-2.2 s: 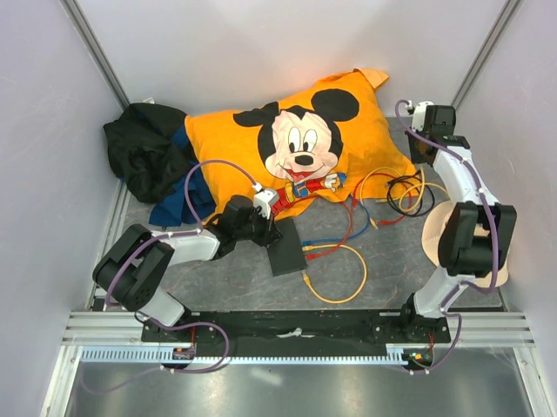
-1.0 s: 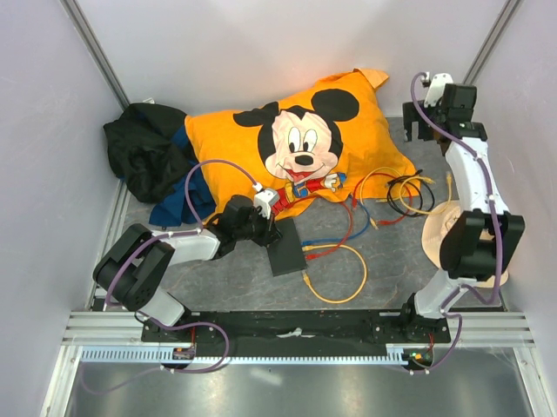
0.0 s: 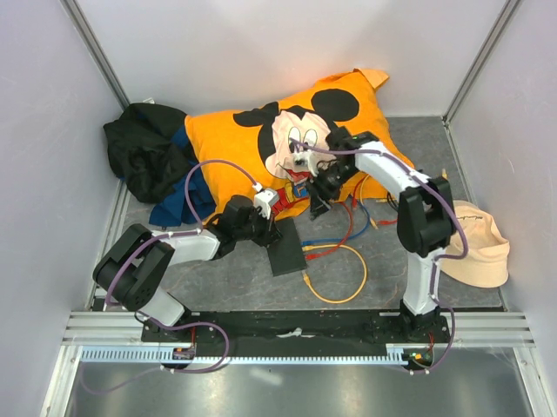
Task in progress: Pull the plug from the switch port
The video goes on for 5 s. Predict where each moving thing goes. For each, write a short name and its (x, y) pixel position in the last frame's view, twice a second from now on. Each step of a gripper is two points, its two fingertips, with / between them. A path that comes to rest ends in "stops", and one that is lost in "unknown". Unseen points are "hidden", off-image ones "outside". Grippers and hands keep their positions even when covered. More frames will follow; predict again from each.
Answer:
robot's right gripper: (311, 217)/(315, 207) (309, 237)/(313, 230) (304, 244)/(308, 240) (297, 249)/(302, 247) stops

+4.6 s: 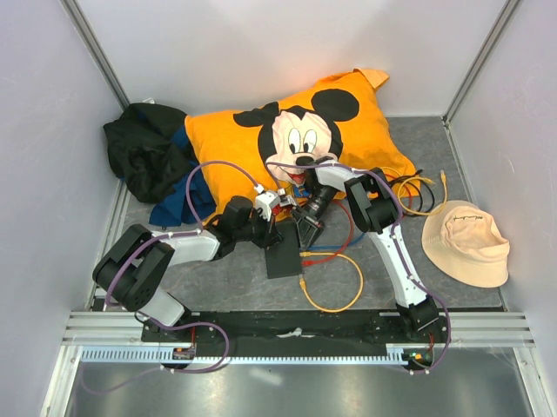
blue ethernet cable: (346, 229) (346, 229) (347, 229) (353, 227) (356, 216) (347, 188) (354, 128) (459, 72) (455, 123) (427, 164) (410, 180)
robot's right gripper: (303, 250)/(304, 250) (301, 250)/(303, 250) (302, 249)/(303, 250) (313, 246)/(314, 246) (324, 230)/(324, 230) (318, 158)/(319, 157) (375, 50)/(376, 50) outside (494, 46)/(495, 46) (427, 114)/(427, 114) (372, 128)/(373, 128)

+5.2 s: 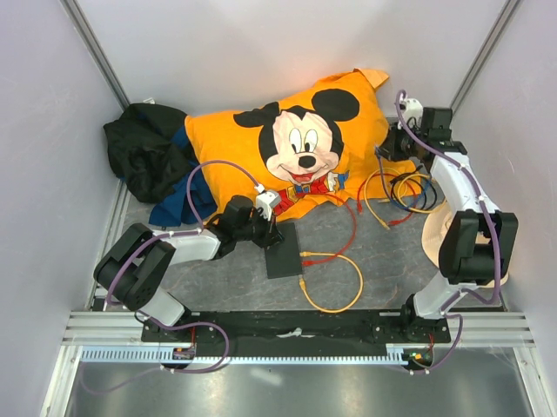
blue ethernet cable: (402, 188) (413, 199) stops
robot's left gripper: (284, 239)/(284, 239) (284, 239)/(284, 239) (284, 239)/(284, 239) (284, 239)/(284, 239) (280, 251)/(280, 251) (283, 258)/(283, 258) stops
robot's right gripper: (378, 152)/(379, 152) (365, 163)/(385, 165) (315, 224)/(321, 216) (314, 248)/(317, 244) (299, 242)/(304, 240) (296, 245)/(301, 245) (297, 252)/(300, 253) (301, 252)/(303, 254) (303, 256)/(304, 257) (304, 256)/(304, 257) (310, 257)/(310, 257)

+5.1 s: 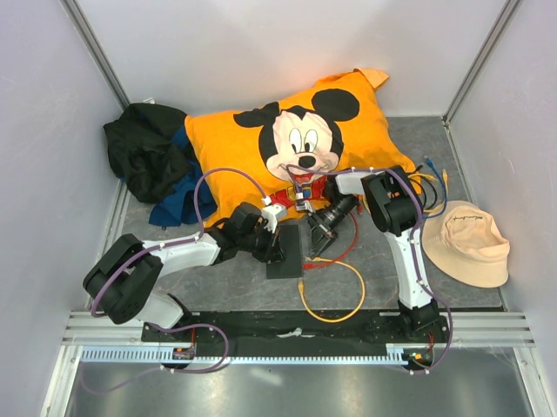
yellow ethernet cable: (332, 289) (339, 271) (344, 237) (354, 195) (377, 149) (403, 161) (421, 181) (418, 191) (420, 199) (425, 205) (427, 205)
robot's right gripper: (312, 258)/(312, 258) (320, 247)/(320, 247) (316, 189)/(316, 189) (322, 132)/(322, 132) (384, 78)/(384, 78) (456, 80)/(456, 80) (443, 152)/(450, 156) (413, 142)/(436, 152) (403, 104)/(430, 103) (326, 214)/(332, 204) (313, 256)/(314, 251)

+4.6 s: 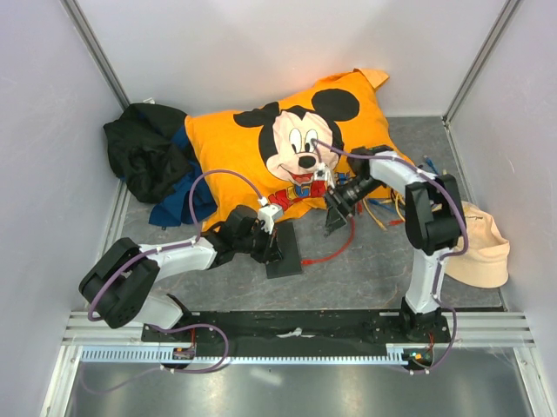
black network switch: (282, 249) (282, 250) (281, 250) (281, 250) (281, 250) (281, 250) (281, 250) (281, 250) (283, 251) (289, 252) (297, 253)
robot's right gripper: (324, 234)/(327, 226) (309, 259)/(311, 255) (301, 261)/(304, 261) (299, 263)/(302, 263) (299, 263)/(301, 263) (301, 262)/(302, 262) (302, 262)/(303, 262) (303, 262)/(303, 262) (303, 262)/(303, 262) (316, 264)/(316, 264) (317, 263)/(317, 263)

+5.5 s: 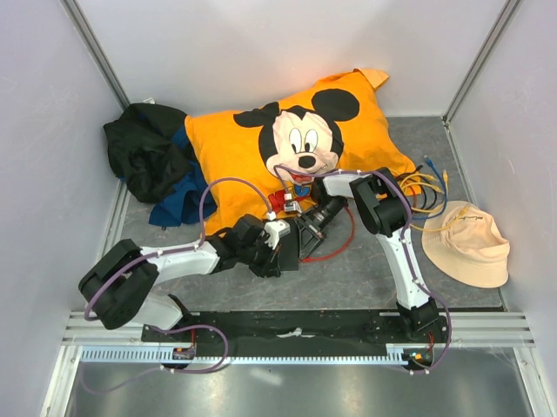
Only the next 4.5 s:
red ethernet cable: (330, 226) (330, 225) (329, 224) (332, 220) (338, 213) (344, 194) (335, 228) stops
robot's left gripper: (280, 273)/(280, 273) (282, 267)/(282, 267) (284, 248)/(284, 248) (287, 244)/(287, 244) stops
robot's right gripper: (301, 259)/(301, 259) (301, 257)/(301, 257) (301, 256)/(301, 256) (305, 248)/(305, 248) (316, 240)/(316, 240) (318, 197)/(318, 197) (356, 151)/(356, 151) (352, 210)/(356, 205) (331, 257)/(333, 241) (331, 256)/(331, 251)

